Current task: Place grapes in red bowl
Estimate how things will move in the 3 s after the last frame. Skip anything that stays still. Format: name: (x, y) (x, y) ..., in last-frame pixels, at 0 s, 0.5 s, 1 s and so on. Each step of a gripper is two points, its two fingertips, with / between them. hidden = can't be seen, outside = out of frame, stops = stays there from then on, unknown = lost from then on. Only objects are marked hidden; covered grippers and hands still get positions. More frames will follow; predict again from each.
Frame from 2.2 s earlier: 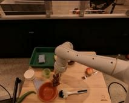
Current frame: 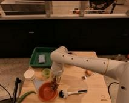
bunch of dark grapes: (54, 85) (54, 85) (54, 85) (53, 86) (51, 87) (47, 90) (46, 92)
robot's right gripper: (55, 81)/(54, 81) (55, 81)/(54, 81) (56, 82)/(52, 81) (57, 83)/(52, 81) (58, 84)/(44, 81) (55, 86)/(39, 83) (56, 85)/(40, 83)

